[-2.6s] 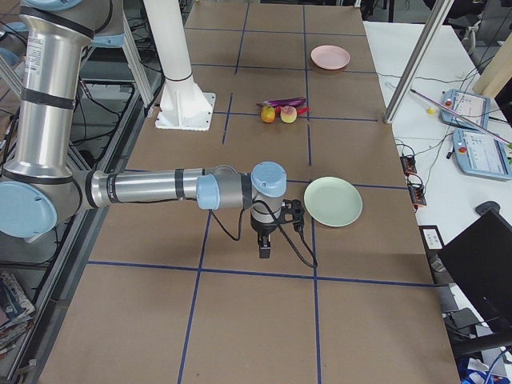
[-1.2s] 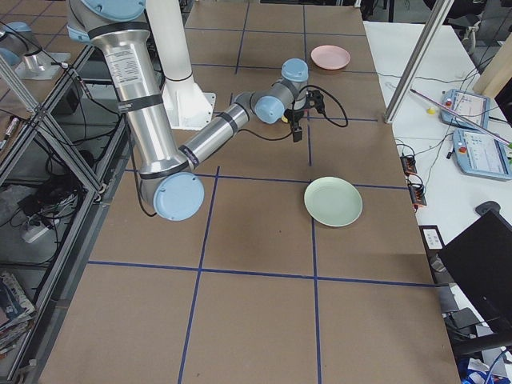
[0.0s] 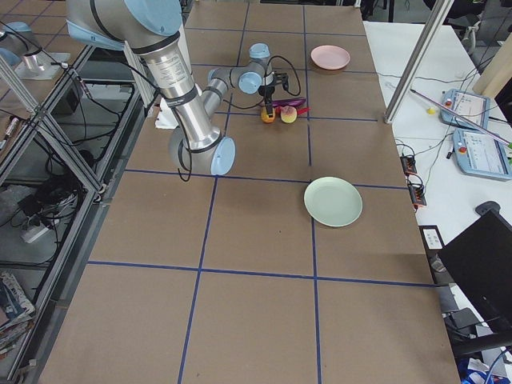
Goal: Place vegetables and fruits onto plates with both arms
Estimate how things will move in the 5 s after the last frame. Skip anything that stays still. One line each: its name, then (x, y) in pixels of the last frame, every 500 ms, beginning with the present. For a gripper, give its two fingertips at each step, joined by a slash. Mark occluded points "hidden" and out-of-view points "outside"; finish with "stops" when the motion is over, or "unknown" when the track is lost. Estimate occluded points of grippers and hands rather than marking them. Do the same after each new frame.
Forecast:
yellow-red pomegranate: (268, 114) (270, 110) (272, 105) (281, 117) (298, 144) (314, 171) (322, 186) stops
robot's right gripper: (270, 104)/(271, 117) (270, 108)/(271, 119) (271, 103)/(272, 112) (289, 102)/(291, 112) (319, 135)/(324, 146) (325, 172)/(332, 185) (322, 166)/(330, 183) (312, 124)/(315, 140) (291, 95)/(291, 108) (287, 99)/(288, 111) (287, 106)/(288, 117)

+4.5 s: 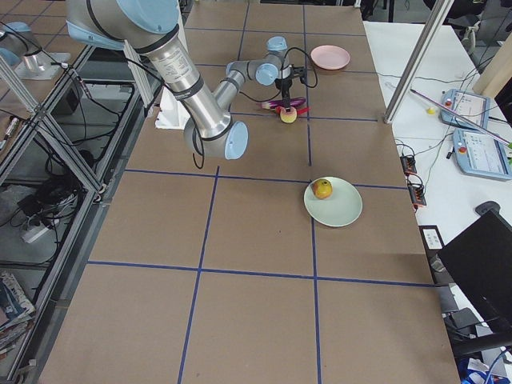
yellow-pink peach: (288, 114) (288, 114) (289, 114) (301, 111) (317, 147) (332, 184) (334, 207) (326, 208) (319, 208) hidden hidden
robot's left gripper: outside/(275, 1) outside/(275, 1) outside/(275, 1) outside/(275, 1) outside/(275, 1) outside/(275, 1) outside/(275, 1) outside/(275, 1) outside outside outside
robot's right gripper: (287, 99)/(288, 111) (287, 106)/(288, 117) (286, 108)/(288, 118) (299, 105)/(300, 115) (324, 133)/(329, 144) (330, 175)/(338, 188) (330, 199)/(338, 213) (328, 194)/(339, 212) (334, 188)/(343, 209) (302, 227)/(309, 252) (280, 245)/(283, 273)

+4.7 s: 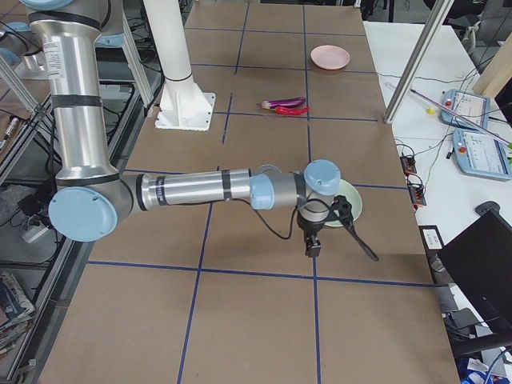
purple eggplant: (283, 102) (283, 102) (283, 102) (283, 102) (284, 102) (285, 102) (295, 89) (315, 64) (330, 47) (332, 52) (332, 53)
robot's left gripper: outside outside/(292, 4) (285, 31)/(284, 39) (270, 73)/(270, 84) (266, 94)/(268, 105) (268, 101)/(269, 108) (277, 94)/(278, 98) (300, 64)/(301, 67) (316, 47)/(317, 51) (317, 46)/(318, 54) (312, 49)/(314, 57)
robot's right gripper: (288, 241)/(293, 269) (281, 242)/(282, 271) (278, 241)/(278, 269) (276, 242)/(276, 270) (276, 242)/(276, 270) (276, 242)/(276, 271) (274, 243)/(275, 271) stops

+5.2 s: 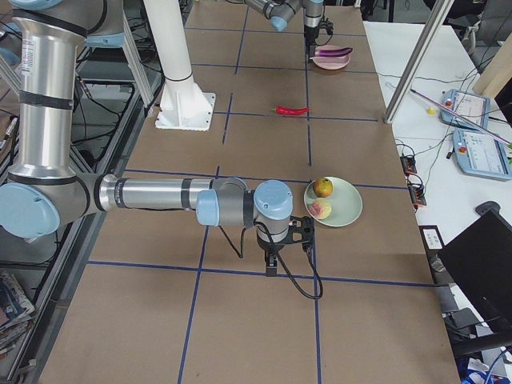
red chili pepper: (291, 110) (291, 110) (292, 111) (293, 110) (297, 106) (309, 89) (322, 70) (329, 59) stops
robot's left gripper: (303, 60)/(305, 69) (284, 90)/(286, 100) (278, 102)/(280, 113) (277, 107)/(279, 114) (282, 104)/(283, 108) (302, 74)/(303, 77) (316, 53)/(317, 56) (318, 45)/(319, 53) (318, 19)/(316, 27) outside/(296, 4) outside

